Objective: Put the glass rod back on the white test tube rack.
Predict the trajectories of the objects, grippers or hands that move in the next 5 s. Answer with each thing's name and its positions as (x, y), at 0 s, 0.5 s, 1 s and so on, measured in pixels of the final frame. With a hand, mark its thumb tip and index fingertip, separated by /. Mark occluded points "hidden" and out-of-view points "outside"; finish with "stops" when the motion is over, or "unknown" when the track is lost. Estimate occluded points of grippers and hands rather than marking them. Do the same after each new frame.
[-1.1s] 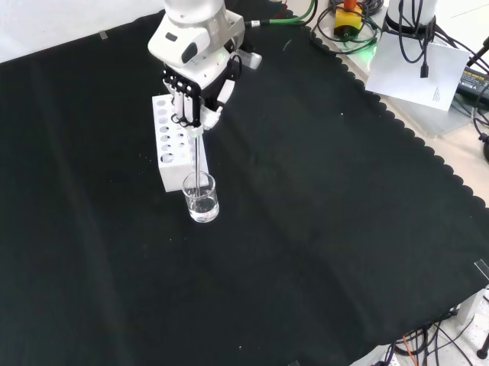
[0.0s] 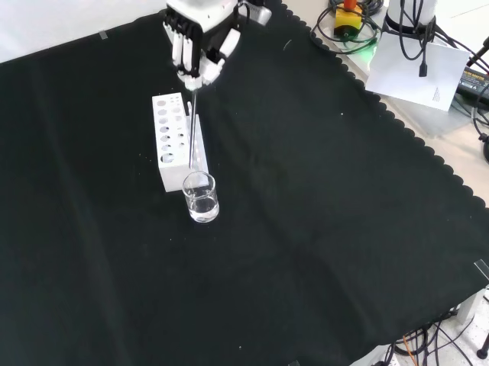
glass rod: (193, 124) (184, 103) (175, 84) (173, 75) (180, 80) (179, 85) (178, 89) (178, 92) (178, 95) (180, 98) (182, 113)
white five-fingered robot hand: (202, 80)/(193, 85) (192, 59)/(182, 64) (182, 41)/(172, 46) (178, 33)/(168, 38) (186, 38)/(176, 43) (184, 43)/(174, 48) (182, 48)/(173, 54) (183, 52)/(173, 57) (183, 54)/(173, 59) (185, 57)/(176, 63) (189, 75)/(180, 81)

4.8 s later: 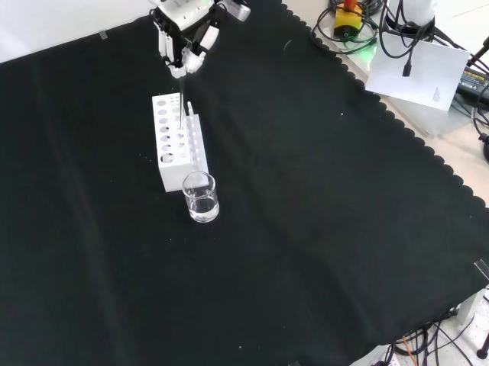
glass rod: (182, 108) (183, 121) (176, 120) (175, 119) stops
white five-fingered robot hand: (188, 69)/(179, 75) (190, 85)/(182, 91) (179, 89)/(170, 95) (176, 90)/(167, 96) (174, 90)/(165, 97) (172, 91)/(162, 98) (172, 92)/(162, 99) (173, 92)/(164, 100) (174, 88)/(161, 99) (173, 79)/(157, 90) (173, 66)/(153, 77)

